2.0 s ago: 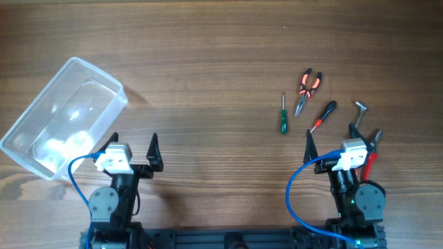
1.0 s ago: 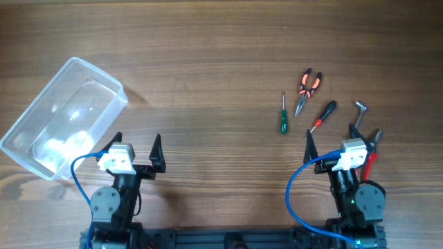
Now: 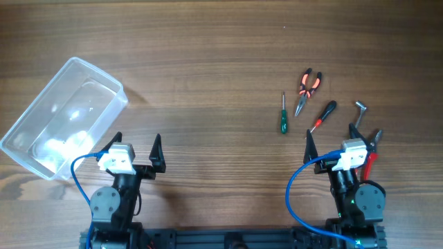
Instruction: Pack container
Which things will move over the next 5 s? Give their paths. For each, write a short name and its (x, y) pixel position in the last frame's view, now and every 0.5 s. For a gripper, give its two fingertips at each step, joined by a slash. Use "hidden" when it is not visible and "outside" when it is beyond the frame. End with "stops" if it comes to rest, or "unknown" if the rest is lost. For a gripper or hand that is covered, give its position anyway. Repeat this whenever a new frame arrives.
robot's left gripper: (121, 133)/(157, 135) (121, 133)/(157, 135) (121, 133)/(157, 135) (101, 120)/(140, 111) (50, 150)/(82, 119) (14, 168)/(34, 130) (18, 165)/(41, 132) (22, 167)/(43, 135) (26, 177)/(46, 145) (36, 170)/(46, 154) (39, 164)/(42, 158)
robot's right gripper: (309, 130)/(347, 124) (309, 130)/(347, 124) (310, 128)/(345, 125) (299, 117)/(331, 113) (297, 114)/(331, 113) (296, 115)/(329, 114) (296, 117)/(329, 116) stops

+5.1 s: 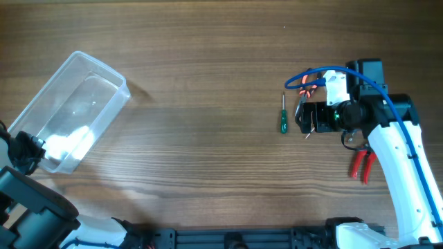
clear plastic container: (68, 113) (68, 107) (112, 96) (187, 82) (213, 103) (207, 106) (210, 107) (218, 108) stops
robot's left gripper: (39, 164)/(42, 158) (43, 157)/(43, 157) (52, 132)/(52, 132) (136, 100)/(136, 100) (164, 112)/(164, 112) (151, 112)/(151, 112) (159, 115)/(160, 115) (167, 115)/(168, 115) (160, 119)/(176, 117) (155, 119)/(182, 116) (134, 103)/(169, 100)

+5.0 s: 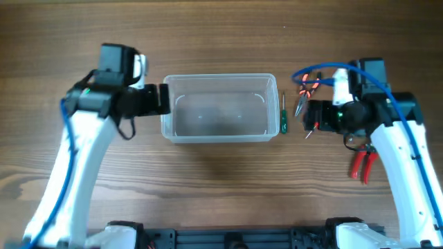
red-handled snips: (367, 158) (367, 158) (367, 158) (367, 158) (367, 158) (366, 157) (364, 156) (363, 153) (363, 153) (363, 155) (345, 73)
robot's left gripper: (134, 103)/(169, 100) (80, 123)/(118, 107) stops
robot's right gripper: (302, 119)/(337, 122) (375, 112)/(406, 141) (355, 133)/(384, 157) (348, 134)/(376, 155) (333, 143)/(361, 162) (332, 146)/(358, 165) (342, 151)/(360, 163) (349, 154)/(355, 157) (351, 154)/(353, 156) (350, 158)/(353, 160) (329, 93)/(332, 93)

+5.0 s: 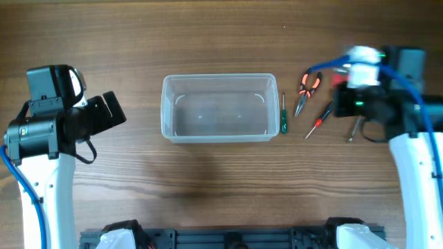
red-handled snips: (345, 73) (245, 89) (222, 104) (226, 117) stops
robot's right gripper: (329, 93)/(332, 93) (248, 107)/(249, 104) (230, 114)/(231, 111) (228, 126)/(231, 114) (227, 74)/(256, 49) (315, 53)/(343, 75) (305, 77)/(330, 95) (310, 79)/(333, 95) (307, 85)/(331, 99) (313, 88)/(324, 95) (310, 86)/(324, 95)

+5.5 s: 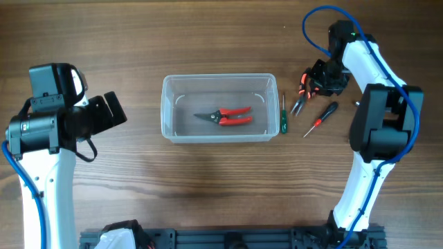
orange and black needle-nose pliers: (306, 92) (307, 95) (314, 65) (268, 92) (223, 119) (220, 118) (217, 117) stops
robot's right gripper: (314, 89)/(319, 93) (315, 90)/(317, 91) (312, 51)/(314, 51) (223, 96)/(224, 93) (215, 107)/(216, 105) (211, 105)/(213, 98) (208, 116)/(224, 91) (316, 49)/(359, 53) (295, 96)/(328, 101) (286, 112)/(317, 114) (280, 116)/(310, 116)

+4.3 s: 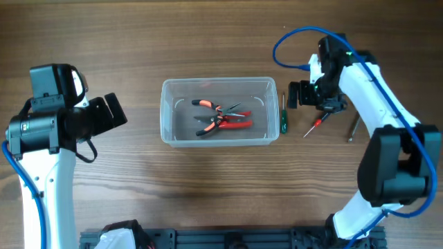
green-handled screwdriver: (284, 115) (284, 115) (284, 115) (284, 115) (284, 115) (287, 115) (290, 115) (294, 115) (296, 115) (297, 110) hidden
robot's right gripper: (289, 105)/(320, 108) (281, 117)/(311, 117) (282, 115)/(312, 116) (282, 115)/(312, 115) (279, 119)/(309, 119) (283, 118)/(309, 118) (289, 119)/(305, 119) (294, 119)/(301, 119) (296, 119)/(299, 119) (296, 118)/(299, 118) (261, 90)/(264, 88)

